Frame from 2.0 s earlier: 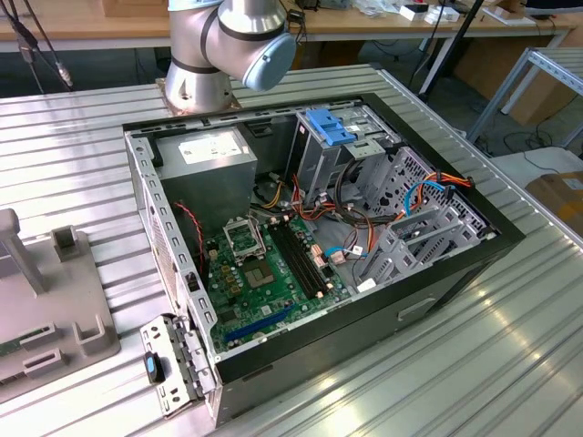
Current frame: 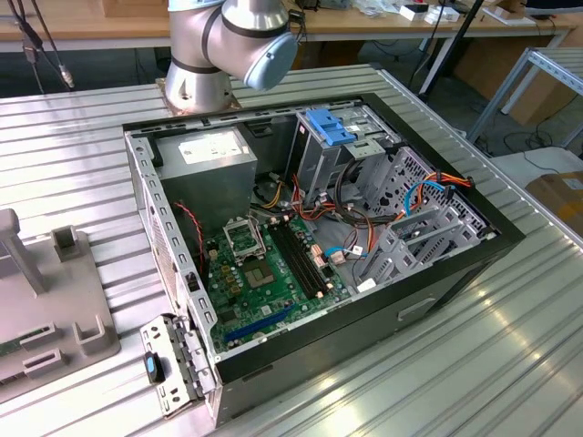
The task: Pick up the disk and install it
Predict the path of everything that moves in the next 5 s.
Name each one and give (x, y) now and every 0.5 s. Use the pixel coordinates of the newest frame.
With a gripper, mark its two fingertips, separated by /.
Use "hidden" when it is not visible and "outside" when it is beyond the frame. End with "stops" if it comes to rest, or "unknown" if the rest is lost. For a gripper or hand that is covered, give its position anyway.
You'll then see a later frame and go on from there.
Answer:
hard disk in blue caddy: hidden (2, 86) (10, 77) (30, 67) (63, 63) (104, 59) (143, 55) (177, 53) (183, 52) (189, 55) (198, 63)
gripper: outside outside outside outside (15, 11)/(21, 27) (65, 10)/(72, 25) (113, 9)/(122, 23) (151, 8)/(160, 22) (161, 8)/(171, 22) (164, 12)/(174, 26) (171, 22)/(182, 37)

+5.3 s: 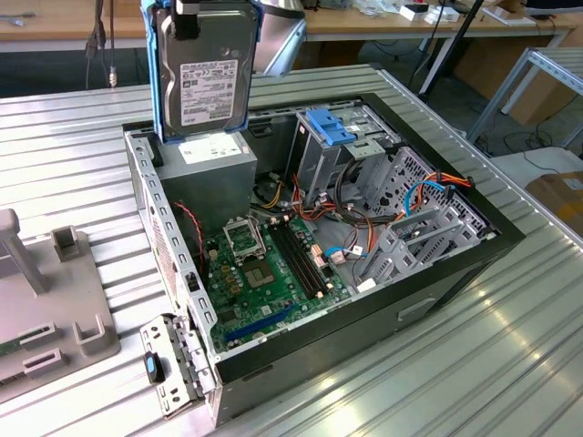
hard disk in blue caddy: (203, 67) (218, 71) (233, 80) (248, 98) (262, 117) (277, 135) (292, 154) (306, 171) (313, 181) (317, 187) (323, 190)
gripper: (184, 23)/(195, 38) (199, 26)/(211, 41) (213, 37)/(225, 53) (229, 56)/(242, 73) (239, 69)/(253, 87) (258, 93)/(274, 114) (272, 110)/(289, 132) (284, 127)/(303, 150) (291, 136)/(310, 161) (298, 145)/(317, 170) (298, 145)/(318, 170)

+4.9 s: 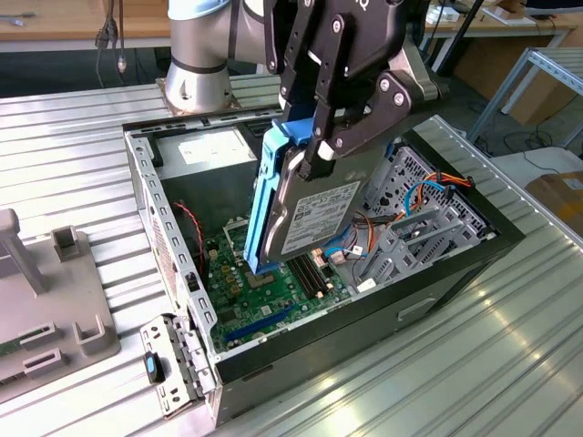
hard disk in blue caddy: (319, 191) (341, 187) (362, 182) (384, 178) (403, 174) (411, 173) (418, 172) (425, 171) (428, 175) (439, 171) (443, 168)
gripper: (298, 145)/(318, 170) (318, 141)/(338, 165) (351, 135)/(372, 158) (379, 130)/(400, 152) (398, 126)/(419, 147) (416, 122)/(437, 142) (425, 122)/(446, 142) (424, 129)/(445, 148) (431, 133)/(451, 152) (443, 130)/(462, 148) (449, 127)/(468, 144)

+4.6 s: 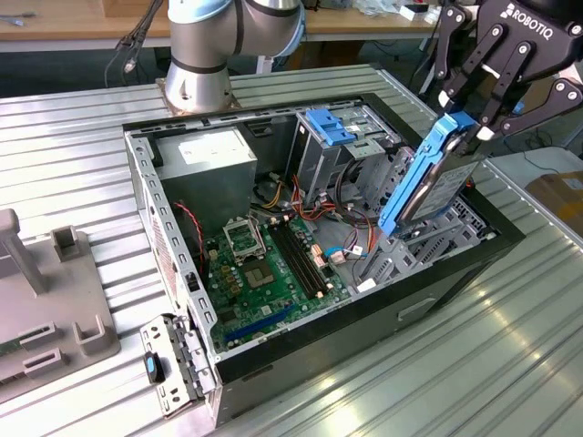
gripper: (444, 129)/(464, 147) (449, 126)/(468, 144) (452, 123)/(471, 140) (455, 125)/(474, 141) (455, 125)/(473, 142) (456, 127)/(474, 143) (454, 129)/(472, 146) (456, 130)/(473, 147) (456, 131)/(473, 148) (456, 136)/(474, 152) (457, 140)/(474, 156)

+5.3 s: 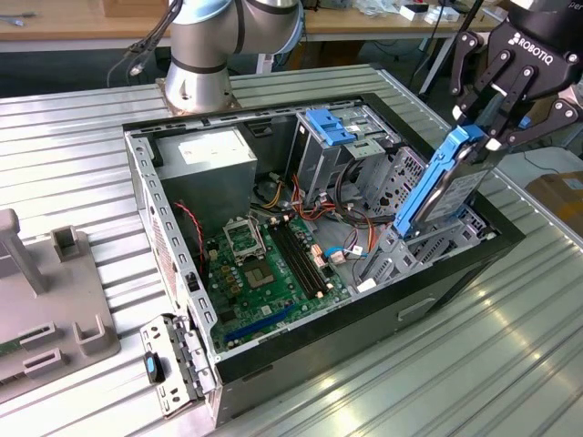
gripper: (456, 139)/(474, 156) (454, 141)/(472, 158) (452, 145)/(470, 161) (452, 146)/(469, 162) (452, 145)/(470, 161) (454, 142)/(471, 159) (454, 143)/(471, 160) (453, 144)/(470, 160) (453, 144)/(470, 160) (451, 146)/(469, 162) (449, 149)/(466, 166)

